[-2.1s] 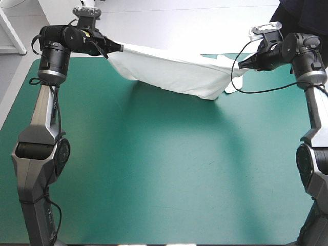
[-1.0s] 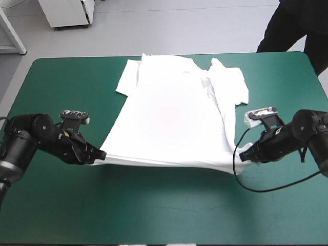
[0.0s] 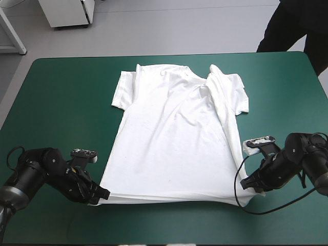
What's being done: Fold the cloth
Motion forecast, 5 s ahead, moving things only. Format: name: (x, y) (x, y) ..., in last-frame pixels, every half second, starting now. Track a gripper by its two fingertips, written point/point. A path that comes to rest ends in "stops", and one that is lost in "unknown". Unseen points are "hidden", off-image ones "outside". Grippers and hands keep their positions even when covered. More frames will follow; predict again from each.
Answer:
white T-shirt: (177, 137) (177, 138) (177, 139) (177, 139) (177, 139) (177, 139) (177, 139) (177, 139) (177, 139) (177, 129) (176, 111)
left gripper: (97, 201)/(96, 203) (94, 203)/(91, 210) (91, 205)/(86, 217) (89, 209)/(82, 223) (98, 202)/(93, 215) (103, 202)/(99, 213) (104, 205)/(100, 214) (104, 207)/(101, 213) (104, 209)/(102, 213) (103, 185)/(101, 188) (102, 143)/(101, 145)
right gripper: (251, 188)/(252, 190) (254, 184)/(256, 191) (257, 181)/(260, 191) (261, 178)/(264, 192) (265, 178)/(268, 191) (265, 184)/(268, 198) (260, 190)/(262, 202) (253, 192)/(255, 200) (246, 193)/(248, 199) (245, 170)/(247, 174) (249, 130)/(250, 133)

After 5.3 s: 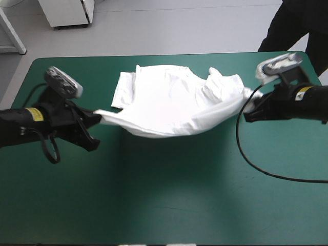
white T-shirt: (175, 100) (185, 92) (175, 101) (170, 86) (177, 54) (181, 57) (182, 80) (184, 97) (186, 113) (188, 126) (190, 138)
left gripper: (101, 117)/(100, 119) outside outside outside (100, 3)/(99, 6) (108, 31)/(107, 33) (116, 77)/(115, 79) (112, 127)/(110, 129) (109, 169)/(107, 172) (110, 186)/(106, 191) (110, 203)/(106, 211)
right gripper: (251, 105)/(252, 108) outside outside outside (237, 15)/(238, 18) (236, 40)/(237, 42) (236, 80)/(237, 82) (246, 121)/(248, 123) (254, 157)/(256, 160) (258, 174)/(261, 181) (261, 191)/(265, 202)

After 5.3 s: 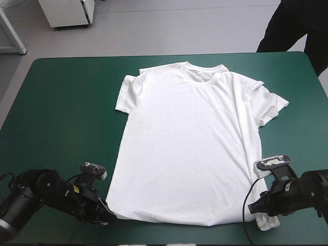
white T-shirt: (191, 146) (190, 147) (190, 147) (190, 147) (190, 147) (190, 147) (190, 147) (190, 147) (188, 142) (178, 125) (165, 108)
left gripper: (111, 213)/(106, 223) (106, 175)/(100, 189) (126, 127)/(119, 138) (128, 128)/(123, 138) (130, 132)/(128, 137) (133, 133)/(131, 135) (133, 133)/(131, 135) (133, 135)/(131, 137) (126, 127)/(124, 129) (102, 87)/(100, 90) (67, 63)/(66, 66)
right gripper: (263, 201)/(268, 215) (269, 175)/(273, 191) (267, 144)/(271, 160) (262, 139)/(267, 155) (258, 131)/(265, 141) (256, 137)/(268, 135) (256, 142)/(271, 142) (250, 142)/(260, 142) (251, 124)/(253, 125) (257, 84)/(258, 86) (268, 49)/(269, 51)

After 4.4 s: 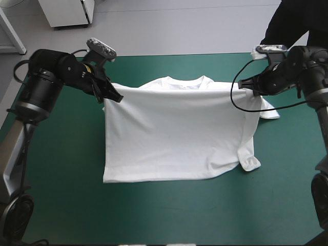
white T-shirt: (181, 129) (168, 112) (162, 95) (165, 63) (174, 64) (179, 87) (176, 103) (175, 119) (175, 127) (175, 131) (176, 135)
left gripper: (109, 92)/(108, 95) (75, 68)/(74, 71) (54, 40)/(53, 43) (68, 11)/(67, 14) (95, 33)/(94, 35) (105, 70)/(103, 72) (98, 99)/(96, 101) (99, 128)/(98, 130) (97, 152)/(96, 154) (96, 162)/(94, 167) (97, 164)/(93, 172)
right gripper: (254, 91)/(256, 93) (265, 56)/(267, 59) (271, 28)/(272, 31) (258, 10)/(259, 13) (249, 27)/(250, 30) (251, 63)/(252, 65) (249, 102)/(250, 104) (244, 142)/(245, 144) (246, 159)/(248, 161) (249, 161)/(251, 166) (250, 160)/(255, 168)

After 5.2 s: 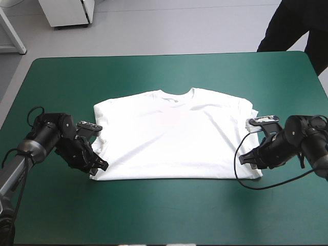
left gripper: (97, 165)/(93, 174) (93, 130)/(87, 144) (97, 115)/(92, 128) (97, 117)/(92, 131) (98, 118)/(93, 131) (99, 118)/(93, 132) (98, 118)/(92, 132) (94, 120)/(88, 137) (94, 139)/(88, 154) (94, 159)/(88, 171) (100, 161)/(96, 173)
right gripper: (251, 159)/(256, 169) (260, 139)/(266, 148) (253, 124)/(265, 123) (248, 130)/(259, 130) (239, 127)/(245, 128) (230, 126)/(232, 127) (222, 130)/(225, 132) (222, 117)/(231, 118) (239, 130)/(246, 137) (255, 143)/(261, 156) (260, 149)/(266, 164)

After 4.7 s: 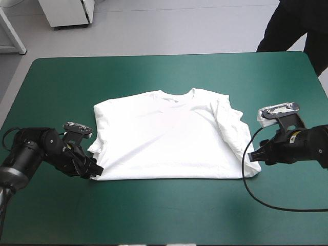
white T-shirt: (173, 136) (173, 136) (173, 136) (172, 136) (172, 136) (172, 136) (172, 136) (171, 128) (170, 124) stops
left gripper: (94, 166)/(88, 178) (102, 162)/(98, 174) (102, 165)/(100, 174) (98, 169)/(96, 172) (98, 169)/(96, 173) (98, 169)/(96, 173) (99, 165)/(97, 169) (93, 139)/(91, 143) (93, 120)/(92, 123) (99, 119)/(97, 122) (100, 123)/(97, 130)
right gripper: (261, 147)/(266, 162) (260, 149)/(266, 165) (259, 153)/(266, 168) (255, 166)/(266, 169) (248, 172)/(262, 167) (247, 172)/(255, 169) (248, 170)/(251, 171) (248, 137)/(250, 139) (242, 112)/(244, 113) (234, 108)/(237, 109) (230, 107)/(236, 108)

